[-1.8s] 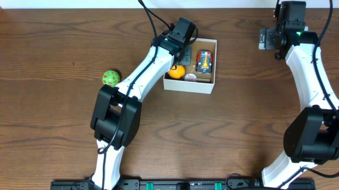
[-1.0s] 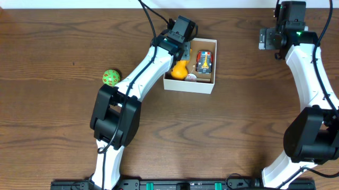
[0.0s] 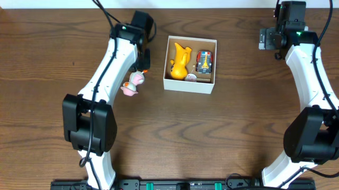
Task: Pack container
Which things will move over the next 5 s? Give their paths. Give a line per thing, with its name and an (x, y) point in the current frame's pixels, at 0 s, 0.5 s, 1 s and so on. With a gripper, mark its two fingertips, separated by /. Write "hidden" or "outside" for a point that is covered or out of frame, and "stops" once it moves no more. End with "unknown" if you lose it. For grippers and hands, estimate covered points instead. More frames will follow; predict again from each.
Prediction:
pink and white duck toy: (133, 83) (133, 84) (132, 55) (131, 19) (167, 14) (187, 40) (189, 49) (191, 57) (192, 58) stops
robot's left gripper: (128, 66)/(138, 66) (127, 85)/(140, 90) (125, 85)/(126, 85) (134, 37)/(135, 37) (173, 20)/(173, 20) (189, 50)/(189, 50) (191, 54)/(191, 54) (190, 63)/(191, 64) (187, 60)/(198, 65) (186, 52)/(197, 58) (176, 44)/(188, 49)

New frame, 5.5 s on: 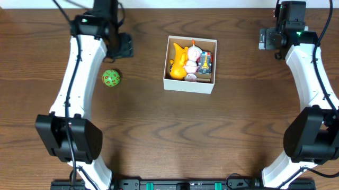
green ball with red markings: (111, 78) (111, 78) (111, 79) (113, 72) (124, 38) (158, 33) (182, 50) (185, 63) hidden (185, 74) (185, 76)
robot's left gripper: (107, 56)/(127, 53) (96, 79)/(115, 74) (102, 78)/(121, 75) (111, 80)/(114, 80) (122, 40)/(126, 39) (162, 35)/(167, 37) (184, 52)/(188, 54) (184, 64)/(188, 67) (180, 64)/(192, 71) (179, 63)/(194, 72) (185, 68)/(185, 68)

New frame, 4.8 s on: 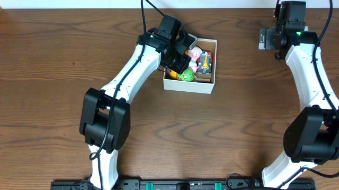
yellow rubber animal toy: (178, 62) (177, 64) (177, 64) (177, 64) (177, 64) (177, 64) (177, 64) (174, 58) (172, 53) stops
pink and white duck toy: (193, 59) (192, 61) (191, 61) (191, 61) (192, 61) (192, 61) (192, 62) (189, 58) (186, 54) stops
green ball with red markings: (185, 74) (185, 78) (185, 78) (185, 78) (185, 78) (185, 78) (185, 79) hidden (177, 71) stops
white cardboard box: (190, 65) (190, 67) (190, 67) (190, 67) (190, 67) (190, 67) (190, 67) (186, 63) (182, 59) stops
robot's left gripper: (186, 66)/(186, 66) (185, 70)/(185, 70) (181, 67)/(181, 67) (176, 51)/(177, 51) (186, 66)/(186, 66) (185, 73)/(185, 73) (186, 80)/(186, 80) (182, 75)/(182, 75) (160, 37)/(170, 39) (81, 39)/(104, 27) (67, 42)/(86, 29)

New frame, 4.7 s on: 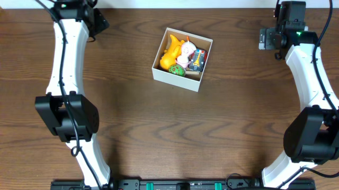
yellow rubber animal toy: (172, 53) (172, 53) (172, 53) (172, 54) (175, 56) (180, 59) stops
pink and white duck toy: (185, 54) (185, 54) (185, 54) (186, 54) (189, 55) (194, 55) stops
green ball with red markings: (177, 71) (177, 71) (177, 71) (177, 72) (182, 73) (191, 74) (194, 75) stops
white cardboard box: (182, 59) (182, 59) (182, 59) (183, 60) (187, 61) (194, 62) (197, 62) stops
robot's left gripper: (72, 41)/(94, 27) (81, 40)/(82, 39) (123, 53)/(124, 53) (148, 59)/(149, 59) (156, 66)/(156, 66) (167, 69)/(168, 69) (158, 68)/(160, 67) (104, 68)/(124, 57) (93, 68)/(113, 56) stops

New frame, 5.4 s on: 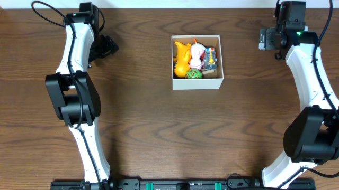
robot's left gripper: (91, 67)/(111, 55) (66, 37)/(94, 21) (36, 66)/(76, 49) (53, 82)/(84, 67) (76, 97)/(101, 87) (74, 106)/(98, 96) (77, 109)/(100, 100) (80, 112)/(104, 103) (81, 113)/(106, 104) stops

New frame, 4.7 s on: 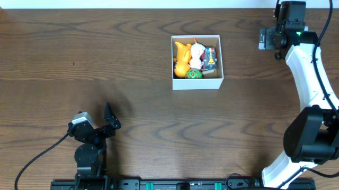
robot's right gripper: (267, 37)/(297, 36) (267, 40)/(297, 39) (263, 34)/(293, 33) (282, 22)/(325, 20) (284, 74)/(330, 75) (260, 93)/(297, 91) (252, 96)/(284, 95) (251, 100)/(282, 100) (246, 105)/(275, 105) stops

